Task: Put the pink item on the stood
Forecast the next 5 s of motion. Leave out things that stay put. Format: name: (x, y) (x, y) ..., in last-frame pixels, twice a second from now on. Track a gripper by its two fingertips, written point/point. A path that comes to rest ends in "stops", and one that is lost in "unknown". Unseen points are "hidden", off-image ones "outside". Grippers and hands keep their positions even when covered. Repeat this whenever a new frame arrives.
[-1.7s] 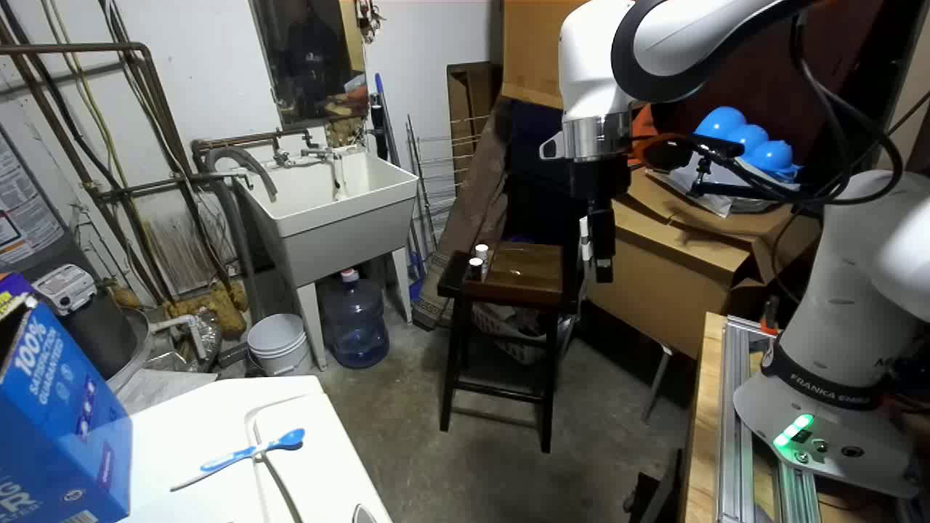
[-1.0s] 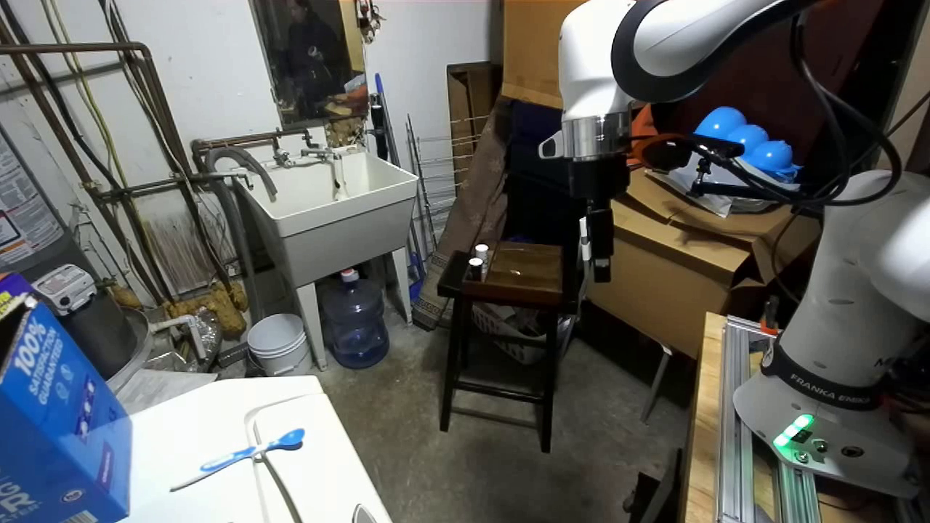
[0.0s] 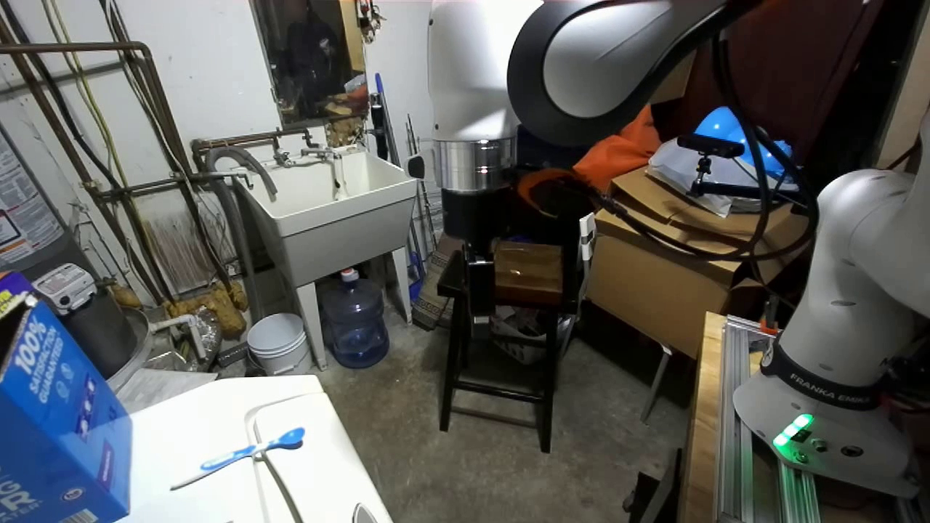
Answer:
gripper: (475, 298)/(479, 334) (465, 298)/(451, 330) (391, 296)/(353, 327) (360, 351)/(332, 408) (347, 345)/(329, 401) (287, 340)/(288, 394) (223, 369)/(230, 429) (188, 393)/(186, 461) (178, 474)/outside (203, 480)/outside (208, 501)/outside

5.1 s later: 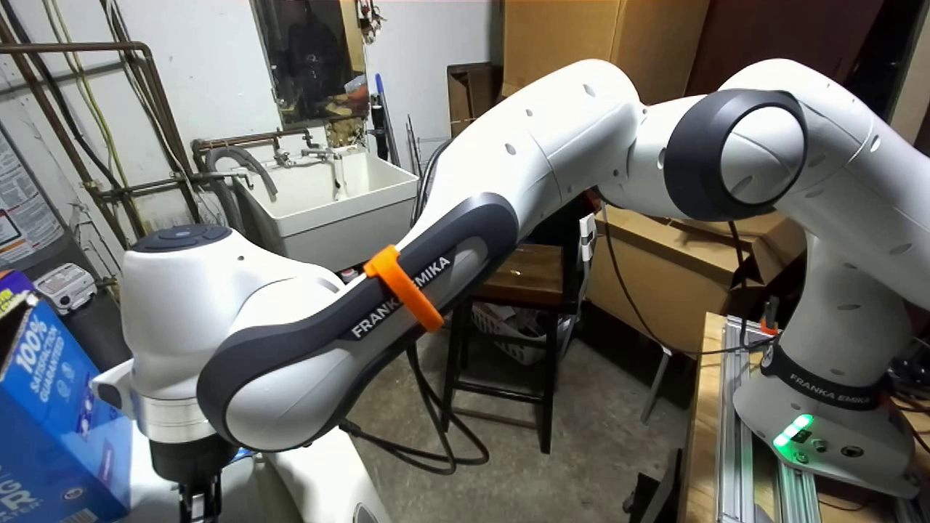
pink plastic utensil: hidden hidden hidden (32, 514) hidden hidden (121, 112) (294, 211) (388, 253) (443, 265) (487, 269)
gripper: (208, 507)/outside outside outside (58, 502)/(57, 506) outside (27, 252)/(25, 256) (205, 145)/(203, 147) (354, 239)/(353, 241) (475, 273)/(475, 275) (493, 288)/(492, 290) (524, 277)/(524, 279)

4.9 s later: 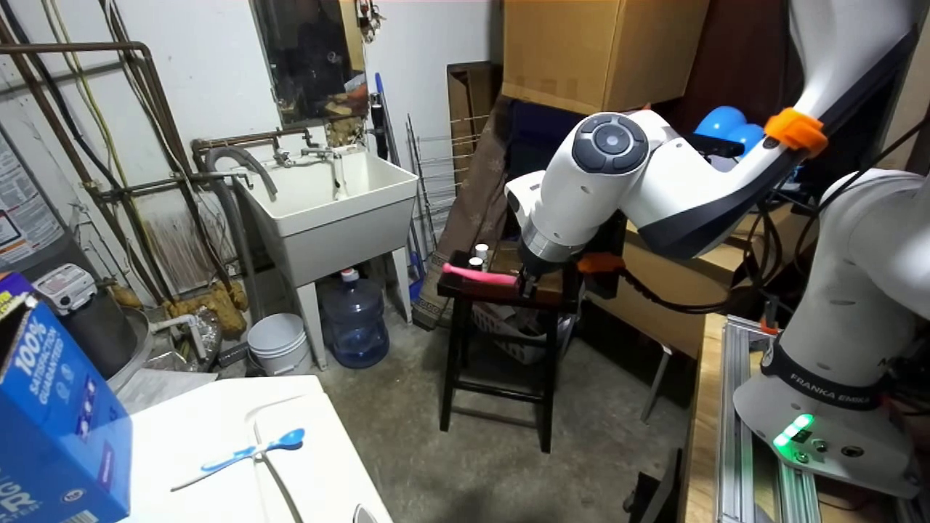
pink plastic utensil: (482, 275) (498, 252) (514, 233) (532, 233) (549, 234) (551, 232) (554, 231) (548, 233) (543, 235) (542, 245) (535, 251)
gripper: (518, 283)/(518, 284) (528, 255)/(528, 257) (538, 231)/(538, 233) (544, 230)/(544, 231) (577, 236)/(576, 237) (579, 229)/(578, 230) (579, 229)/(578, 230) (571, 236)/(571, 237) (567, 230)/(567, 231) (566, 239)/(565, 240) (558, 247)/(558, 248)

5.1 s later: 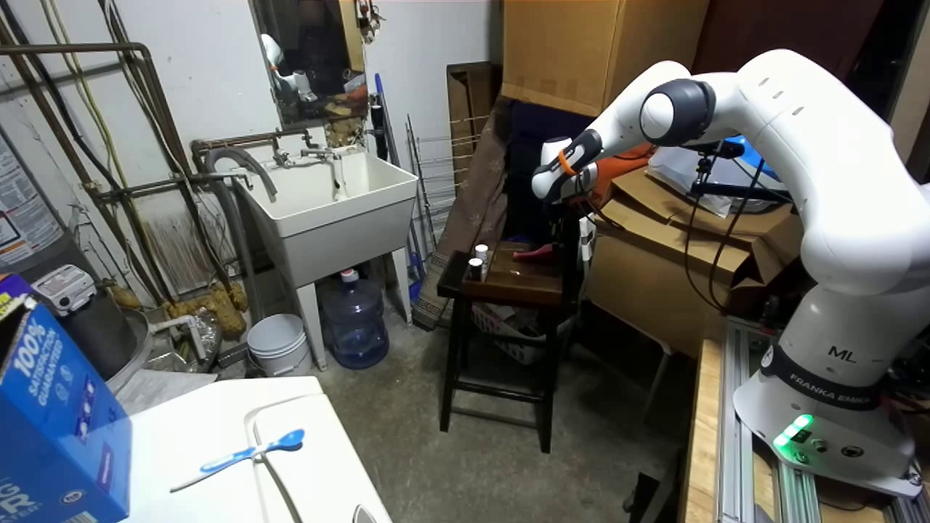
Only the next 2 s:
gripper: (557, 247)/(557, 248) (552, 252)/(552, 252) (552, 257)/(551, 259) (552, 246)/(550, 256) (542, 209)/(540, 223)

